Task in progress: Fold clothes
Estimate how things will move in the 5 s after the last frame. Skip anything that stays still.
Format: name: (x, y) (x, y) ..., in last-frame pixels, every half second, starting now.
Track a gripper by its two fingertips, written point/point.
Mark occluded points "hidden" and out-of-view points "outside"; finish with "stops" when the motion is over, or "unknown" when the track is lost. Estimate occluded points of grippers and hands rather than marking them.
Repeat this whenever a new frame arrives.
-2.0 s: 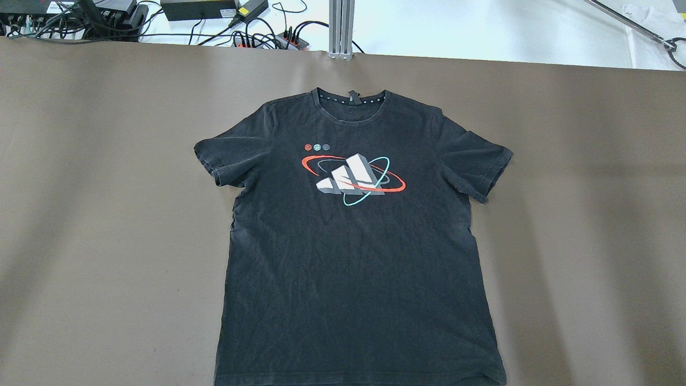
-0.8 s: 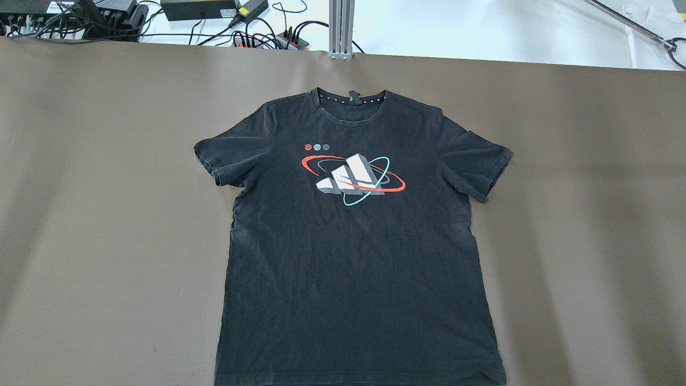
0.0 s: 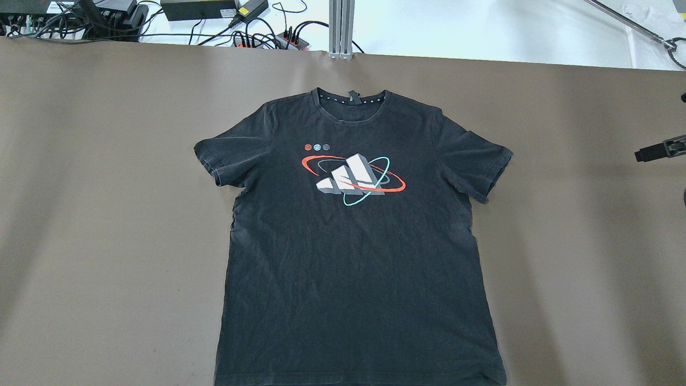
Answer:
robot's right gripper: (641, 152)/(679, 142) (566, 153)/(601, 149) (524, 144)/(556, 140) (500, 146)/(529, 142) (495, 154)/(517, 150) (505, 154)/(506, 154) (485, 140)/(485, 140) (440, 145)/(441, 145) (402, 143)/(402, 143) (398, 144)/(402, 144) (406, 156)/(436, 156)

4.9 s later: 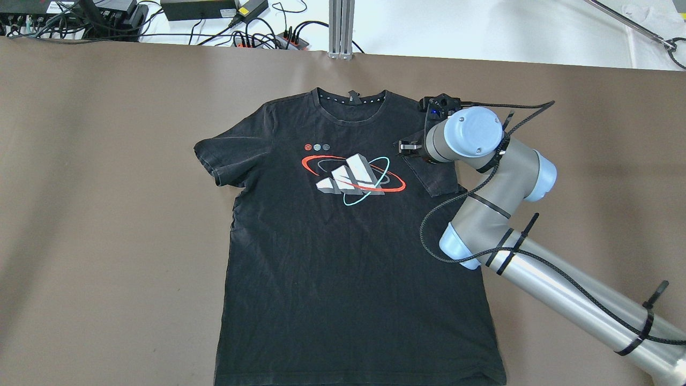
robot's left gripper: outside outside outside (65, 83)/(100, 94) (165, 122)/(182, 127) (190, 144)/(201, 147) (194, 150)/(204, 152) (204, 150)/(204, 150) (229, 127)/(230, 127) (263, 129)/(264, 129) (285, 126)/(286, 126)
robot's right gripper: (403, 153)/(431, 154) (406, 192)/(439, 191) (414, 204)/(447, 202) (422, 202)/(457, 200) (429, 198)/(464, 197) stops

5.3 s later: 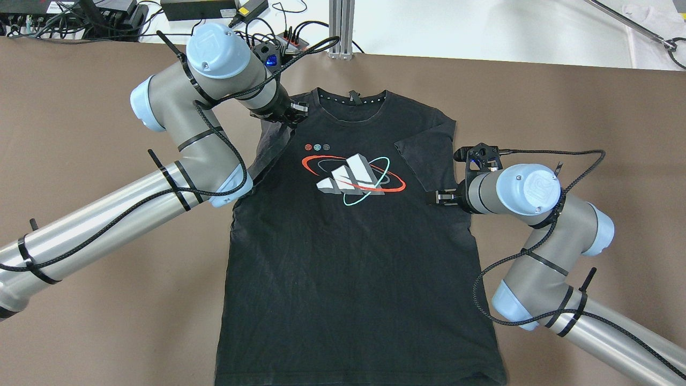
robot's left gripper: (295, 124)/(295, 124) (303, 132)/(304, 132) (299, 138)/(316, 138) (274, 160)/(310, 158) (249, 194)/(287, 190) (239, 199)/(278, 194) (237, 199)/(276, 193) (242, 205)/(281, 200) (242, 205)/(281, 200) (234, 240)/(272, 234) (213, 344)/(248, 339)
robot's right gripper: (432, 199)/(466, 197) (431, 197)/(465, 196) (431, 197)/(465, 196) (417, 205)/(452, 210) (436, 265)/(477, 278) (461, 336)/(502, 352) (474, 370)/(509, 383) (491, 370)/(522, 382) (496, 374)/(510, 379) (490, 377)/(491, 378) (485, 377)/(486, 377)

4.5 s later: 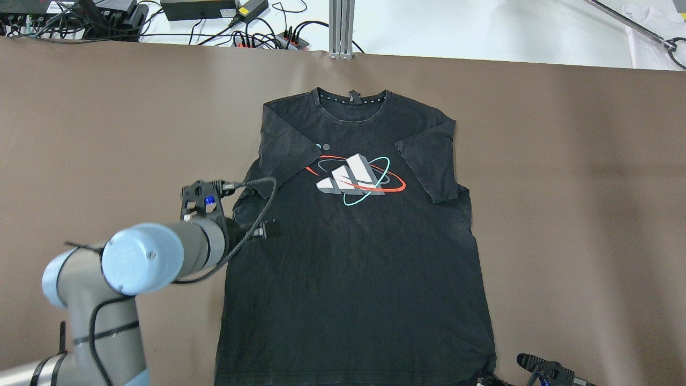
black printed T-shirt: (355, 246) (355, 246) (355, 246) (355, 246) (355, 246) (355, 246) (351, 246) (346, 247) (348, 227) (350, 202) (351, 179)
robot's left gripper: (236, 232)/(275, 226) (213, 338)/(249, 332) (214, 376)/(238, 372) (215, 384)/(235, 380) (213, 383)/(232, 379) (219, 382)/(226, 381) (208, 381)/(209, 381) (202, 370)/(204, 370) (227, 294)/(229, 294) (232, 200)/(234, 200) (220, 146)/(222, 145)
robot's right gripper: (491, 377)/(492, 378) (485, 377)/(486, 377) (484, 376)/(485, 377) (484, 377)/(486, 377) (484, 376)/(486, 377) (485, 376)/(486, 376) (483, 376)/(484, 376) (474, 377)/(475, 378) (464, 335)/(465, 336) (477, 223)/(478, 223) (489, 157)/(490, 157)

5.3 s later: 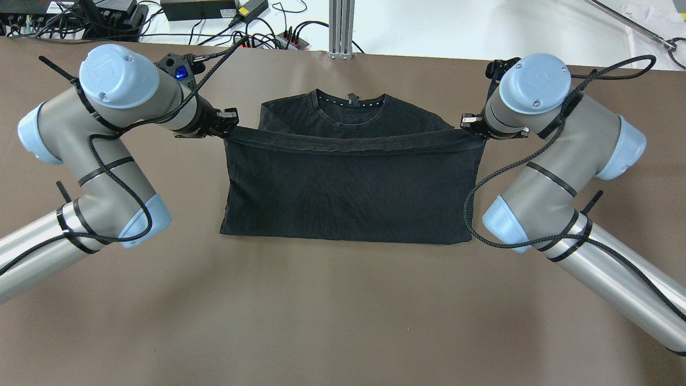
black printed T-shirt: (350, 173) (351, 169) (351, 166) (352, 163) (352, 163) (352, 163) (352, 163) (352, 163) (355, 166) (364, 187) (371, 220)
robot's left gripper: (225, 134)/(227, 134) (242, 117)/(244, 116) (247, 112)/(249, 112) (239, 113)/(257, 108) (239, 114)/(260, 109) (240, 115)/(261, 109) (242, 114)/(263, 108) (245, 113)/(266, 107) stops
robot's right gripper: (483, 134)/(484, 134) (471, 122)/(472, 123) (472, 125)/(473, 125) (450, 108)/(470, 114) (448, 143)/(481, 158) (453, 197)/(482, 212) (457, 212)/(483, 226) (456, 222)/(470, 231) (460, 228)/(460, 228) (471, 266)/(471, 266) (432, 357)/(432, 358)

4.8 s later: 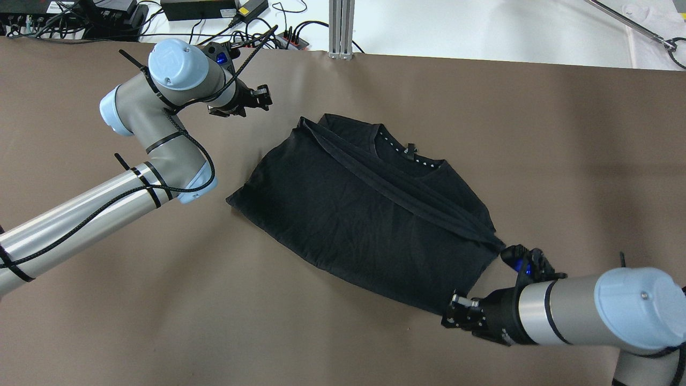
black printed T-shirt: (370, 213) (372, 232) (375, 251) (375, 254) (375, 254) (375, 254) (360, 237) (344, 218) (330, 200) (329, 194) (329, 194)
robot's left gripper: (246, 113)/(267, 107) (251, 111)/(274, 105) (250, 139)/(276, 130) (239, 201)/(264, 193) (232, 214)/(250, 209) (235, 213)/(242, 211) (227, 191)/(227, 190) (235, 127)/(236, 127) (284, 74)/(285, 74) (297, 66)/(300, 65) (273, 77)/(300, 72)
robot's right gripper: (446, 320)/(446, 320) outside (403, 353)/(441, 376) (395, 305)/(429, 326) (398, 290)/(432, 309) (398, 290)/(432, 309) (400, 290)/(433, 309) (397, 284)/(430, 303) (389, 274)/(422, 293) (385, 271)/(418, 290) (368, 263)/(403, 276)

